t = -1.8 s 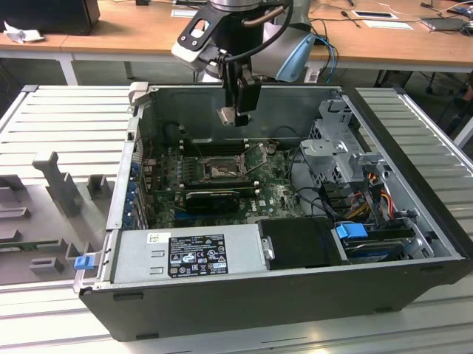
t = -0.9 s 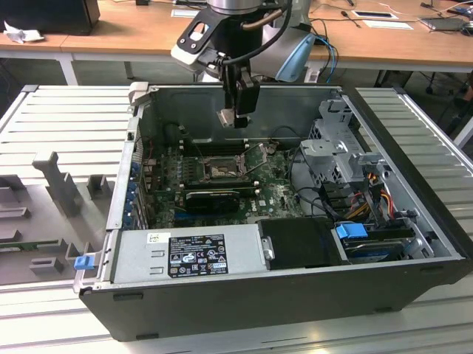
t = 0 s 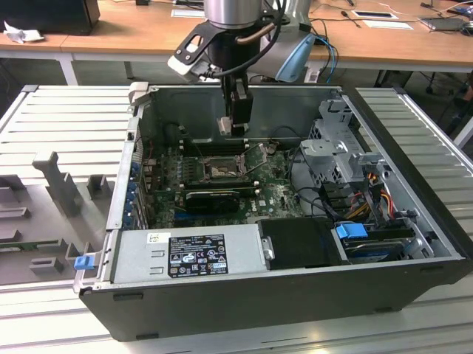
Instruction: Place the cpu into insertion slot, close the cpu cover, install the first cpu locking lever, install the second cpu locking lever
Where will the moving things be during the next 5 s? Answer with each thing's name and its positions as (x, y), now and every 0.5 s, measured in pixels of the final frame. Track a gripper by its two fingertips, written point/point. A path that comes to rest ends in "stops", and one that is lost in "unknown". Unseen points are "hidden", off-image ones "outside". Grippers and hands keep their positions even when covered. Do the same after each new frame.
square silver CPU: (233, 125) (233, 126) (233, 127) (232, 129) (232, 130) (232, 132) (232, 136) (232, 140) (232, 145) (231, 152) (231, 156)
gripper: (237, 136)/(232, 120) (237, 137)/(232, 121) (237, 138)/(232, 122) (237, 140)/(232, 124) (236, 140)/(232, 125) (236, 143)/(232, 127) (236, 147)/(232, 131) (234, 152)/(232, 136) (234, 157)/(232, 141) (233, 164)/(231, 148) (232, 167)/(230, 152)

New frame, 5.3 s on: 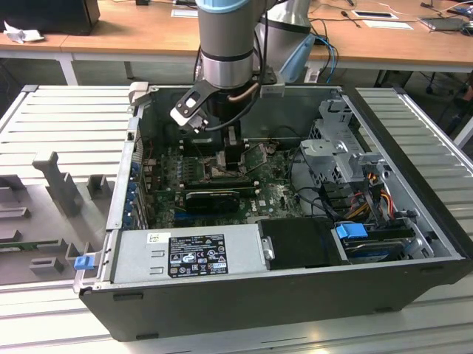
square silver CPU: (231, 159) (229, 160) (227, 161) (226, 161) (224, 163) stops
gripper: (232, 170)/(230, 154) (230, 170)/(229, 155) (228, 172)/(226, 157) (226, 172)/(224, 157) (225, 174)/(224, 159) stops

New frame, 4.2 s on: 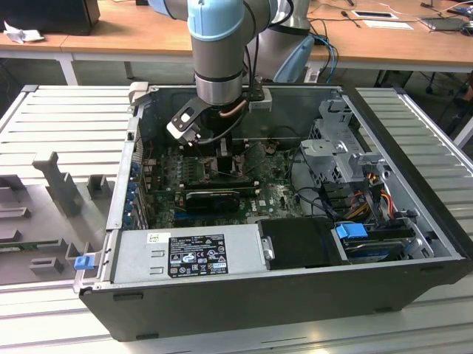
gripper: (225, 177)/(223, 162) (225, 178)/(223, 160) (225, 177)/(223, 162) (224, 177)/(224, 162) (224, 177)/(224, 162) (224, 178)/(225, 161) (224, 175)/(225, 158) (224, 170)/(224, 159) (224, 165)/(224, 163) stops

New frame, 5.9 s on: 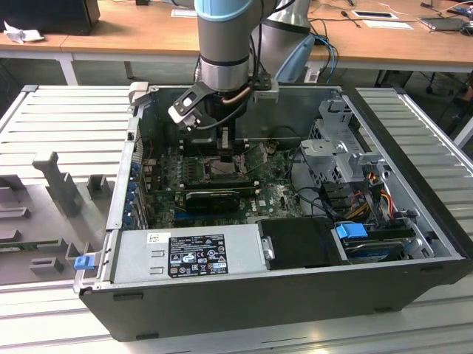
gripper: (227, 162)/(227, 162) (227, 160)/(227, 160) (227, 153)/(227, 153) (228, 151)/(228, 151) (232, 151)/(232, 151) (235, 151)/(235, 151) (237, 151)/(237, 151) (239, 151)/(239, 151) (242, 151)/(242, 151) stops

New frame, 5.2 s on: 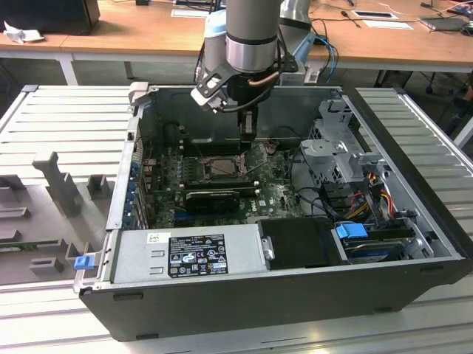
gripper: (246, 150)/(246, 150) (253, 150)/(253, 149) (256, 149)/(256, 149) (261, 149)/(261, 149) (265, 149)/(265, 149) (274, 149)/(274, 149) (274, 152)/(274, 151) (274, 153)/(274, 152) (274, 153)/(273, 152) (272, 152)/(272, 152) (266, 152)/(265, 152)

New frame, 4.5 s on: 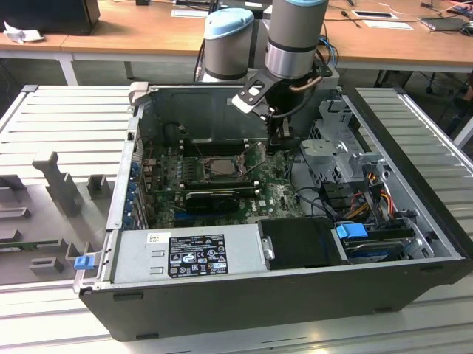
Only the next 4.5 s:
metal CPU cover frame: (252, 158) (249, 157) (245, 156) (243, 155) (241, 155) (237, 157) (226, 165) stops
gripper: (272, 152)/(272, 152) (266, 152)/(265, 152) (263, 152)/(262, 152) (257, 152)/(257, 152) (254, 153)/(254, 152) (249, 153)/(249, 152) (246, 153)/(246, 153) (240, 155)/(240, 155) (237, 158)/(237, 158) (230, 159)/(230, 159)

